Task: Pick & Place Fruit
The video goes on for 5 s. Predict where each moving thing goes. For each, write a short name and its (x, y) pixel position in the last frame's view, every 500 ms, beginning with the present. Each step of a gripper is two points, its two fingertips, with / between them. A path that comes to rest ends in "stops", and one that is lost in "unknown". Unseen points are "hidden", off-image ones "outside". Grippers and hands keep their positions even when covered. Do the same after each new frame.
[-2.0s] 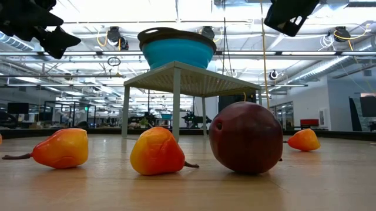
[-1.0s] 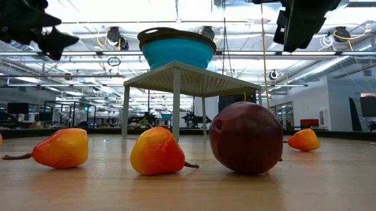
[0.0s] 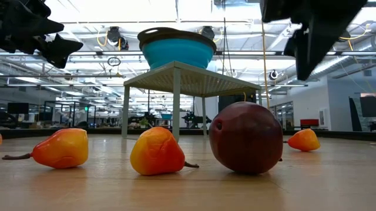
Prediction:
robot's right gripper: (310, 66)/(301, 79) (310, 74)/(302, 86) (310, 74)/(302, 86) (309, 72)/(300, 89) (300, 60)/(290, 84) (299, 58)/(286, 83) (298, 58)/(286, 83) (293, 75)/(289, 90) (294, 97)/(288, 106) (296, 121)/(290, 125) (300, 125)/(292, 127)

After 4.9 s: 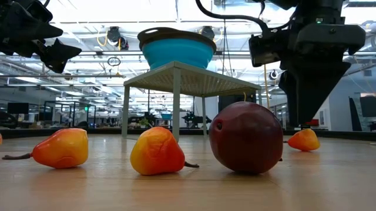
red-yellow toy pear: (304, 140) (304, 140) (304, 140) (304, 140) (304, 140) (303, 140) (301, 135) (297, 110) (275, 64) (235, 9) hidden
robot's right gripper: (300, 123)/(293, 126) (303, 132)/(295, 132) (309, 141)/(300, 140) (307, 141)/(296, 139) (312, 154)/(300, 150) (312, 155)/(302, 151) (311, 150)/(305, 149) (312, 142)/(307, 142) (281, 70)/(280, 79) outside/(230, 13) outside

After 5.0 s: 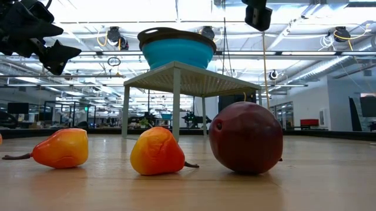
robot's right gripper: outside outside outside outside outside outside outside outside (202, 2)/(206, 9) (189, 14)/(193, 19) (179, 29)/(183, 34)

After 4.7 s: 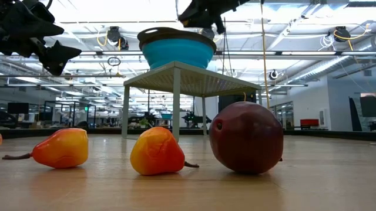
robot's left gripper: (81, 51)/(63, 32) (81, 51)/(63, 32) (81, 51)/(63, 32) (81, 51)/(63, 32) (81, 51)/(63, 32) (81, 51)/(63, 32) (81, 51)/(63, 32) (81, 48)/(63, 28) (87, 31)/(73, 7) (97, 28)/(86, 3) (110, 10)/outside
robot's right gripper: (181, 18)/(186, 23) (177, 37)/(181, 42) (176, 47)/(180, 52) (176, 48)/(181, 53) (177, 49)/(182, 55) (180, 24)/(184, 30) (179, 10)/(179, 10) (202, 5)/(202, 5) (246, 1)/(246, 1) (281, 0)/(281, 0) outside

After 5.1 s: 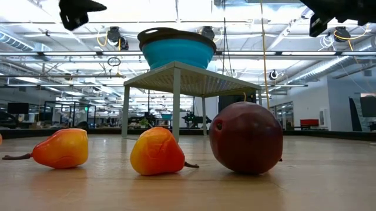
robot's left gripper: (107, 8)/outside (68, 11)/outside (27, 60)/(47, 34) (23, 66)/(50, 44) outside/(36, 75) outside/(28, 95) outside/(22, 120) outside/(15, 131) outside/(11, 153) outside/(3, 154) outside/(12, 139)
robot's right gripper: outside outside (305, 11)/(305, 11) (305, 18)/(305, 18) stops

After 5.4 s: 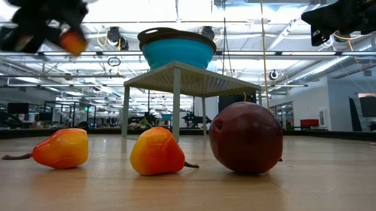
red-yellow toy pear: (73, 42) hidden hidden hidden hidden (147, 0) (154, 2) (166, 8) hidden hidden hidden
robot's left gripper: (81, 58)/(89, 47) outside outside outside outside outside (156, 0)/outside (172, 18)/(176, 14) (181, 43)/(186, 40) (177, 49)/(182, 47) (178, 49)/(182, 47)

